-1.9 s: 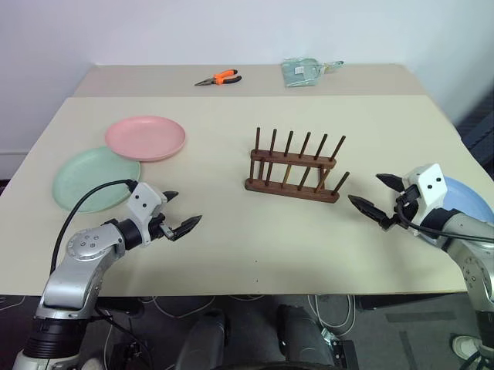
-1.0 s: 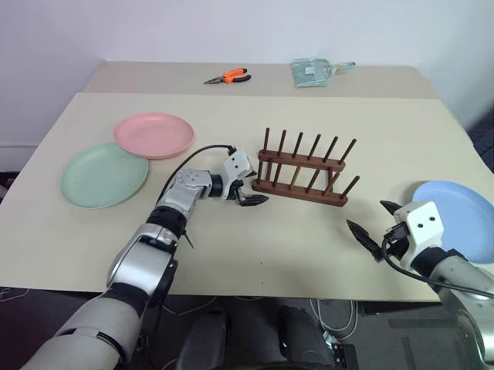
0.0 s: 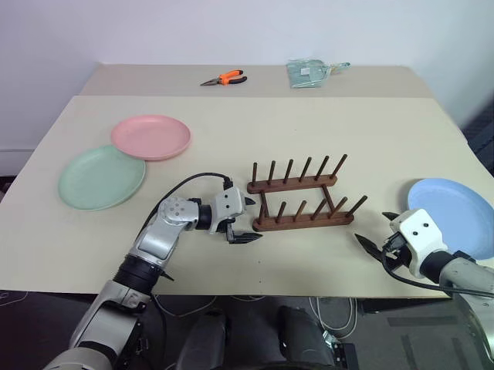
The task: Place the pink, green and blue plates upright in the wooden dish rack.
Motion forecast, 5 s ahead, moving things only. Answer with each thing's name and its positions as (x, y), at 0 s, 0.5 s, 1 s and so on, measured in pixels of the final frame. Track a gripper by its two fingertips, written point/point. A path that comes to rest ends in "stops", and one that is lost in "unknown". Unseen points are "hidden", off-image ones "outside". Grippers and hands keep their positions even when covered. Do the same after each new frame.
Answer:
wooden dish rack: (301, 197) (303, 197) (298, 165) (290, 156) (295, 156) stops
pink plate: (151, 137) (155, 137) (152, 138) (143, 141) (148, 139) (150, 138) (173, 111) (258, 81) (272, 82) (336, 71) (353, 95)
blue plate: (455, 219) (457, 220) (454, 219) (445, 211) (451, 217) (453, 219) (450, 216) stops
left gripper: (256, 203)/(263, 236) (266, 243)/(270, 248) (263, 195)/(266, 199) (243, 183)/(248, 188) (141, 145)/(148, 144) (129, 146)/(135, 141) (146, 122)/(150, 118) (222, 90)/(226, 88) (247, 77)/(252, 76) (249, 128)/(267, 151) (265, 159)/(283, 193)
right gripper: (354, 234)/(381, 213) (342, 232)/(346, 229) (332, 195)/(336, 192) (307, 204)/(328, 184) (284, 206)/(307, 181) (279, 208)/(301, 183) (279, 200)/(304, 172) (270, 133)/(281, 131) (267, 121)/(270, 129) (326, 96)/(330, 97) (344, 106)/(349, 106)

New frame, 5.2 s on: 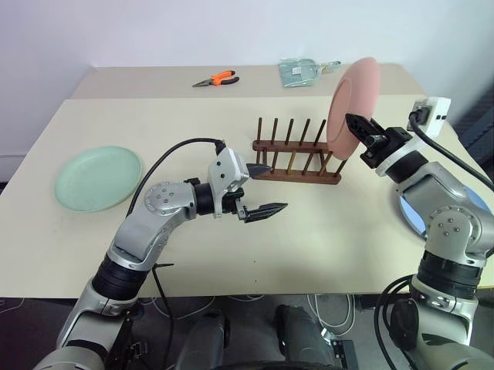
pink plate: (353, 109) (346, 133) (349, 135) (351, 135) (348, 134) (345, 133) (345, 133) (345, 133) (345, 133) (348, 133) (351, 134)
green plate: (99, 178) (99, 178) (102, 177) (137, 150) (191, 112) (245, 73) (264, 78) (320, 88) (313, 106) (311, 125) (314, 129)
left gripper: (272, 168)/(289, 204) (244, 157)/(265, 187) (90, 178)/(99, 179) (91, 161)/(97, 156) (141, 116)/(147, 112) (191, 72)/(196, 69) (161, 44)/(171, 45) (232, 165)/(250, 186) (250, 183)/(267, 208) (257, 188)/(272, 214) (275, 191)/(287, 220)
right gripper: (346, 114)/(351, 114) (374, 82)/(413, 72) (251, 157)/(274, 118) (229, 161)/(245, 127) (239, 139)/(249, 124) (248, 118)/(253, 122) (260, 117)/(263, 121) (305, 107)/(311, 107) (301, 113)/(311, 111) (347, 98)/(385, 84) (426, 129)/(462, 118)

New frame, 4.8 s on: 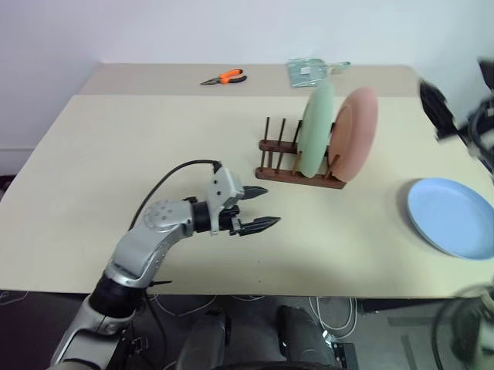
blue plate: (455, 218) (451, 214) (442, 145) (342, 23) (261, 91) (272, 107) (282, 123) (290, 128) stops
left gripper: (269, 190)/(281, 219) (286, 191)/(296, 221) (269, 188)/(280, 216) (226, 169)/(241, 191) (200, 165)/(219, 184) (206, 169)/(224, 189) (212, 173)/(229, 193) (223, 179)/(239, 200) (237, 188)/(251, 210) (239, 191)/(253, 214) (240, 192)/(255, 215)
right gripper: (421, 80)/(479, 59) (432, 202)/(436, 205) (429, 138)/(434, 141) (350, 12)/(357, 12) (256, 61)/(263, 60) (266, 63)/(283, 57) (275, 65)/(302, 53) (291, 103)/(322, 86) (288, 155)/(296, 150) (288, 165)/(292, 162) (288, 167)/(292, 163)

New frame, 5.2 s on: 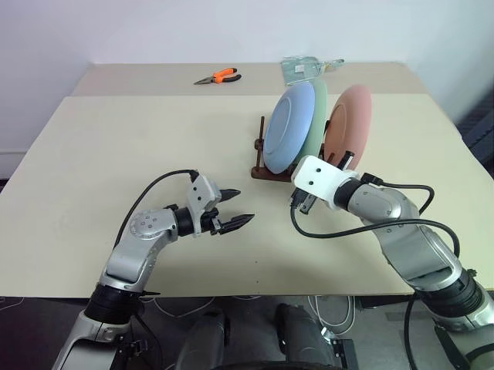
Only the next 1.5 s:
blue plate: (289, 127) (282, 127) (275, 126) (273, 126)
left gripper: (241, 192)/(255, 214) (230, 189)/(244, 210) (214, 186)/(230, 205) (205, 183)/(220, 203)
right gripper: (289, 169)/(293, 165) (322, 177)/(325, 174) (364, 190)/(366, 186) (387, 194)/(390, 190)

